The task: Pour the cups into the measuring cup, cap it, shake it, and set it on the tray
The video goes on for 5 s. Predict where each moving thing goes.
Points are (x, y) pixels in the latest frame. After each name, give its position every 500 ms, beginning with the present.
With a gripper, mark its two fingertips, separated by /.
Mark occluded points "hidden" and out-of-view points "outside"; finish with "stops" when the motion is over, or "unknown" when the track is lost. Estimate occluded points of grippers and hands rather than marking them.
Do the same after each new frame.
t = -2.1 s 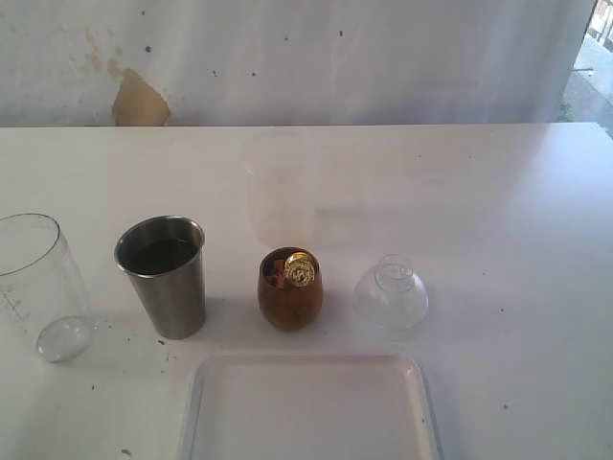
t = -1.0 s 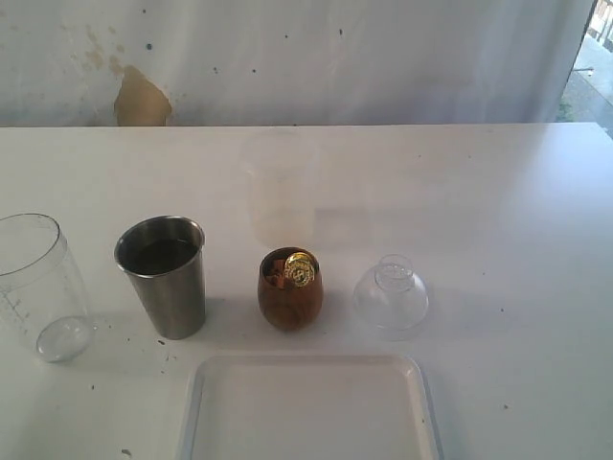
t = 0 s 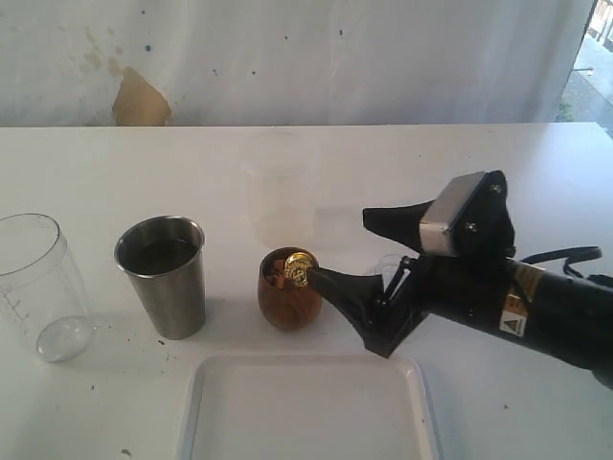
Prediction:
wooden cup: (290, 288) (290, 288) (290, 288) (288, 289) (285, 290) (283, 289) (283, 286) (283, 282) (266, 207) (175, 130) (75, 117)
clear dome lid: (391, 297) (391, 297) (391, 297) (394, 297) (400, 297) stops
gold coin: (300, 270) (300, 270) (300, 270) (297, 270) (292, 270) (290, 269) (290, 265) (291, 261) (280, 183) (194, 105) (89, 90)
brown and gold pieces: (284, 276) (284, 276) (284, 276) (281, 277) (278, 278) (276, 277) (277, 273) (278, 268) (263, 191) (174, 114) (69, 98)
robot's right gripper: (310, 277)/(360, 221) (274, 293)/(318, 240) (269, 295)/(312, 245) (266, 315)/(307, 265) (243, 316)/(283, 266) (248, 316)/(288, 270) (249, 317)/(289, 275) (247, 307)/(284, 269) (241, 245)/(285, 214) (120, 166)/(184, 129) (23, 153)/(92, 117)

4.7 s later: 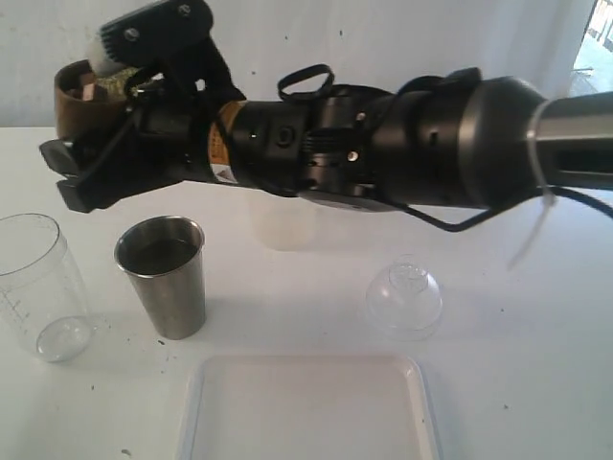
wooden cup: (98, 110) (59, 121) (50, 127) (43, 132) hidden (29, 147) (26, 147) (24, 148) (23, 146) (18, 143) (14, 143)
gold coin: (117, 84) (70, 94) hidden hidden hidden hidden hidden hidden hidden hidden hidden
brown and gold pieces: (96, 94) (52, 101) hidden hidden hidden hidden hidden hidden hidden hidden hidden
robot's right gripper: (46, 154)/(119, 114) (22, 148)/(87, 112) (50, 170)/(89, 114) (39, 169)/(62, 102) (19, 176)/(35, 105) (32, 179)/(27, 105) (33, 179)/(11, 108) (28, 182)/(6, 110) (29, 178)/(7, 106) (23, 178)/(8, 105) (11, 178)/outside

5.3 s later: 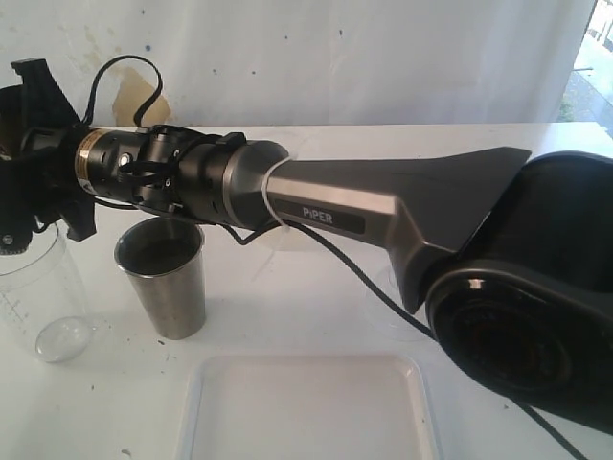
wooden cup: (11, 143) (11, 149) (9, 154) (6, 160) (4, 165) (3, 170) (1, 174) (1, 176) (0, 182) (0, 188) hidden
gold coin: hidden (11, 177) (11, 185) (11, 192) (10, 197) (9, 201) (8, 205) (9, 206) (16, 205) (20, 218) (33, 257)
robot's right gripper: (15, 177)/outside (39, 179)/outside (40, 178)/outside (42, 176)/outside (29, 181)/outside (30, 177)/outside (34, 173)/outside (34, 173)/outside (35, 171)/outside (33, 168)/outside (27, 171)/outside

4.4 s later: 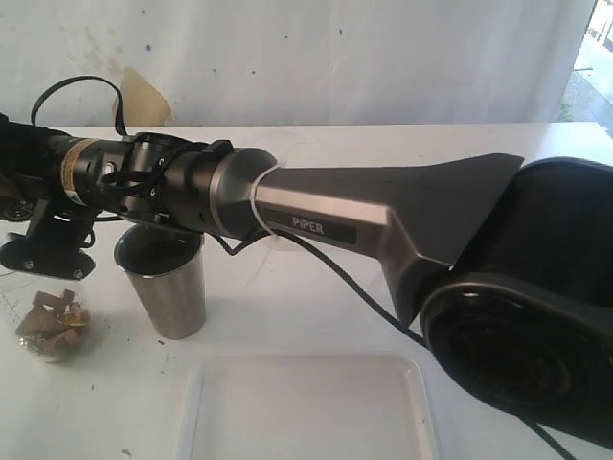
wooden cup: (0, 188) hidden hidden hidden hidden (473, 126) (438, 165) (427, 191) stops
gold coin: (17, 210) (30, 249) (43, 289) (56, 329) stops
robot's right gripper: (32, 169)/outside (31, 169)/outside outside outside/(28, 20) (158, 62)/(236, 20) (442, 117)/(505, 110) (403, 174)/(450, 162) (388, 176)/(444, 158) (382, 147)/(442, 129) (463, 44)/(498, 41) (405, 208)/(460, 197)

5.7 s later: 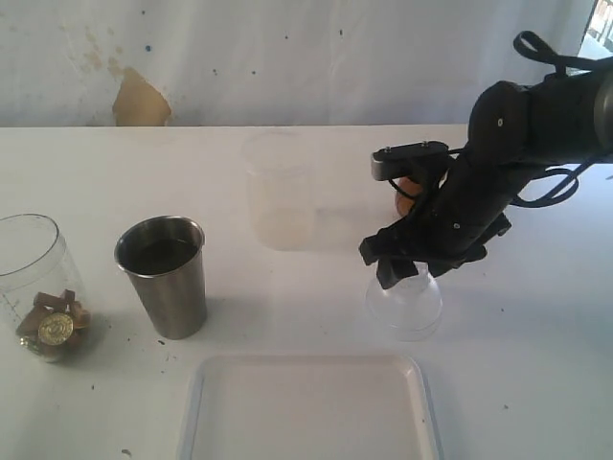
clear dome lid: (404, 297) (325, 305) (215, 356) (122, 428) (125, 432) stops
robot's right gripper: (380, 281)/(426, 270) (369, 241)/(404, 232) (178, 357)/(221, 320) outside/(128, 418) (62, 423)/(108, 379) (52, 426)/(110, 367) (10, 338)/(51, 300) (98, 191)/(98, 190) (344, 273)/(344, 273) (428, 395)/(428, 395) (486, 318)/(486, 318)

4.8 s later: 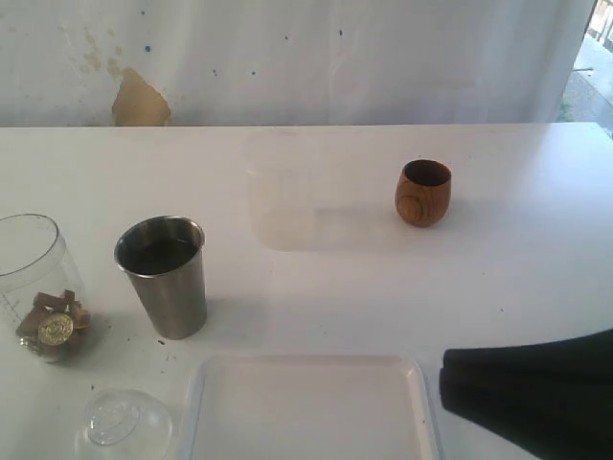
robot's left gripper: outside outside outside outside outside outside outside outside outside/(41, 256) (118, 283)/(163, 321) (123, 281)/(169, 321)
robot's right gripper: (433, 384)/(433, 384) (606, 288)/(606, 288) outside outside stops

